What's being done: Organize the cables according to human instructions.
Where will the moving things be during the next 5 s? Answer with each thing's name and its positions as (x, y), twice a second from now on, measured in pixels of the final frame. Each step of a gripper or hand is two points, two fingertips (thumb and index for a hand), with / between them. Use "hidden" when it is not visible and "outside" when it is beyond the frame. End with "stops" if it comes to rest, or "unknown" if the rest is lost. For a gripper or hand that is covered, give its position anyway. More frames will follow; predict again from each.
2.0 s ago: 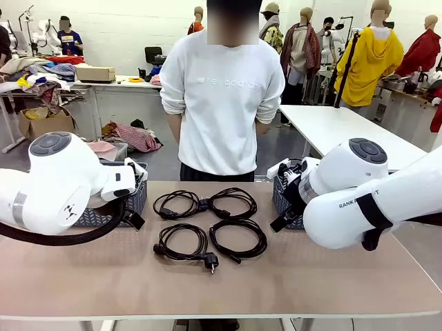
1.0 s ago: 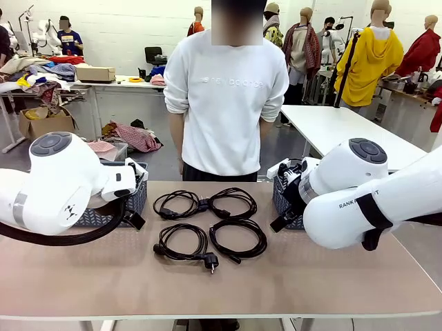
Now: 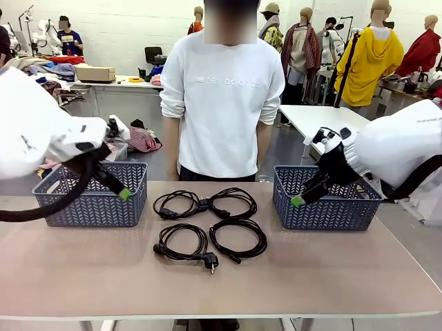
hand on the left: (178, 181)/(173, 188) (176, 181)/(172, 188) (176, 181)/(172, 188) (177, 181)/(173, 188) (178, 181)/(174, 187) (178, 164)/(174, 171) (138, 154)/(128, 170) (123, 157)/(111, 177) stops
hand on the right: (253, 178)/(255, 185) (254, 181)/(258, 187) (253, 181)/(257, 187) (254, 181)/(258, 187) (255, 181)/(259, 187) (255, 181)/(259, 187) (258, 181)/(262, 187) (260, 182)/(264, 188) (259, 182)/(262, 188) (256, 181)/(260, 188) (255, 181)/(259, 187)
robot's left gripper: (126, 196)/(110, 180) (107, 177)/(95, 163) (97, 177)/(86, 165) (94, 180)/(82, 170) (95, 181)/(83, 170) (95, 181)/(83, 170) (95, 181)/(83, 170) (95, 181)/(83, 170) (95, 181)/(83, 170) (105, 186)/(95, 171) (141, 210)/(138, 189)
robot's right gripper: (303, 189)/(292, 202) (318, 177)/(309, 189) (336, 169)/(327, 179) (330, 159)/(322, 172) stops

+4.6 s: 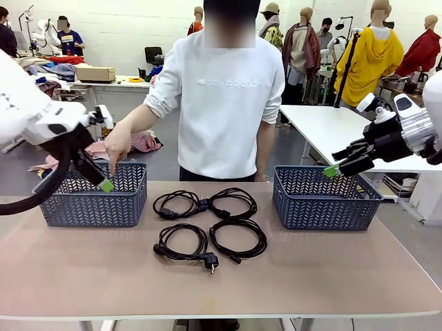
hand on the left: (122, 157)/(113, 177) (122, 157)/(113, 177) (123, 157)/(113, 176) (124, 156)/(114, 176) (125, 156)/(116, 175) (127, 155)/(118, 174) (129, 154)/(120, 174) stops
robot's left gripper: (111, 190)/(102, 174) (148, 215)/(146, 193) (167, 235)/(168, 212) (168, 236)/(169, 214) (169, 242)/(171, 220) (178, 256)/(182, 234) (178, 262)/(183, 239) (179, 266)/(183, 243) (179, 267)/(183, 244) (181, 266)/(183, 253) (182, 260)/(182, 259)

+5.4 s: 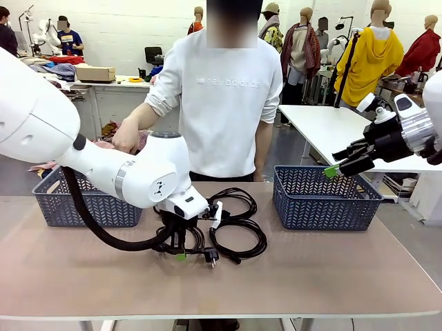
coiled black power cable: (184, 241) (180, 206) (155, 169) (121, 150) (115, 153) (114, 156) (105, 160) (96, 166) (92, 175) (92, 195) (93, 205)
hand on the left: (132, 154)/(123, 173) (150, 158)/(142, 172) (178, 177)/(173, 185) (179, 181)/(175, 187) (175, 181)/(171, 187) (171, 180)/(167, 187) (167, 180)/(163, 187) (164, 179)/(160, 187) stops
hand on the right: (254, 181)/(258, 187) (255, 181)/(259, 187) (256, 181)/(260, 187) (256, 181)/(259, 187) (252, 181)/(256, 187) (248, 181)/(251, 187) (244, 181)/(247, 187) stops
robot's left gripper: (182, 259)/(182, 255) (181, 225)/(182, 221) (154, 182)/(154, 178) (121, 163)/(121, 159) (115, 164)/(115, 161) (116, 165)/(116, 162) (107, 171)/(106, 168) (94, 177)/(94, 174) (94, 181)/(93, 176) (92, 184)/(91, 172) (92, 184)/(89, 167)

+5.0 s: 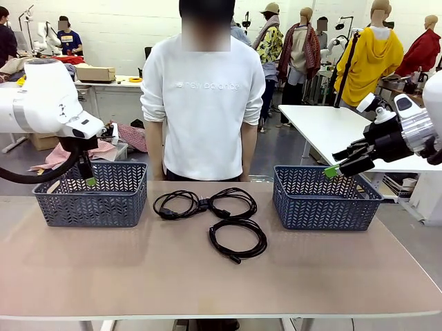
hand on the left: (163, 179)/(160, 187) (164, 179)/(160, 187) (164, 179)/(160, 187) (166, 179)/(162, 187) (166, 179)/(162, 187) (166, 179)/(162, 187) (170, 180)/(166, 187) (177, 172)/(173, 179) (160, 167)/(154, 177) (138, 162)/(129, 177) (119, 159)/(108, 177)
hand on the right: (240, 181)/(244, 187) (241, 181)/(244, 187) (242, 181)/(245, 187) (242, 181)/(246, 187) (243, 181)/(247, 187) (244, 181)/(247, 187) (247, 181)/(250, 187) (252, 181)/(256, 187) (256, 181)/(260, 187) (260, 182)/(264, 188) (263, 182)/(266, 188)
robot's left gripper: (92, 184)/(89, 167) (91, 184)/(89, 167) (92, 184)/(90, 168) (110, 181)/(107, 165) (134, 188)/(130, 171) (139, 213)/(139, 193) (142, 226)/(144, 205) stops

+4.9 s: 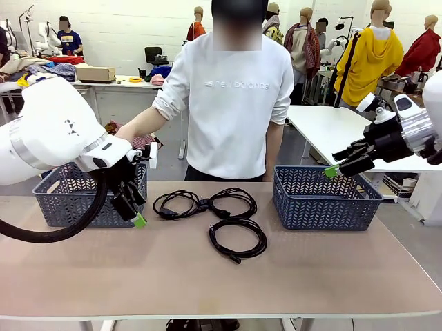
hand on the left: (120, 159)/(108, 177) (116, 159)/(104, 177) (112, 161)/(102, 176) (112, 160)/(102, 174) (112, 159)/(102, 172) (112, 158)/(102, 171) (110, 157)/(101, 170) stops
hand on the right: (263, 182)/(267, 188) (261, 182)/(265, 188) (257, 181)/(261, 188) stops
robot's left gripper: (142, 225)/(144, 204) (142, 225)/(144, 204) (164, 213)/(168, 193) (179, 209)/(179, 192) (185, 210)/(184, 193) (186, 210)/(185, 193) (186, 214)/(185, 198) (184, 219)/(184, 203) (185, 223)/(185, 208) (185, 224)/(186, 209) (186, 225)/(186, 214)

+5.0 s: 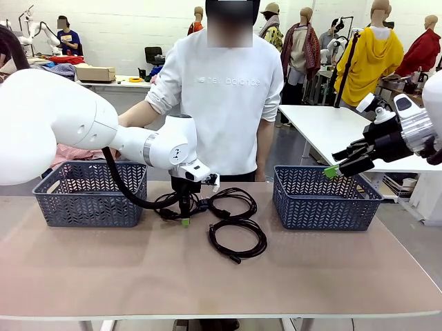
coiled black power cable: (180, 205) (180, 206) (184, 206) (182, 194) (174, 166) (147, 150) (116, 152) (104, 165) (104, 175) (105, 191) (104, 198)
hand on the left: (109, 155)/(99, 168) (109, 155)/(99, 168) (110, 155)/(100, 168) (128, 154)/(119, 163) (164, 171)/(159, 177) (179, 178)/(175, 184) stops
robot's left gripper: (186, 225)/(186, 214) (186, 222)/(186, 217) (185, 219)/(185, 218) (183, 208)/(182, 206) (178, 177)/(177, 175) (151, 158)/(150, 155) (112, 167)/(111, 164) (100, 178)/(100, 175) (103, 182)/(102, 179) (105, 185)/(102, 175) (106, 186)/(101, 170)

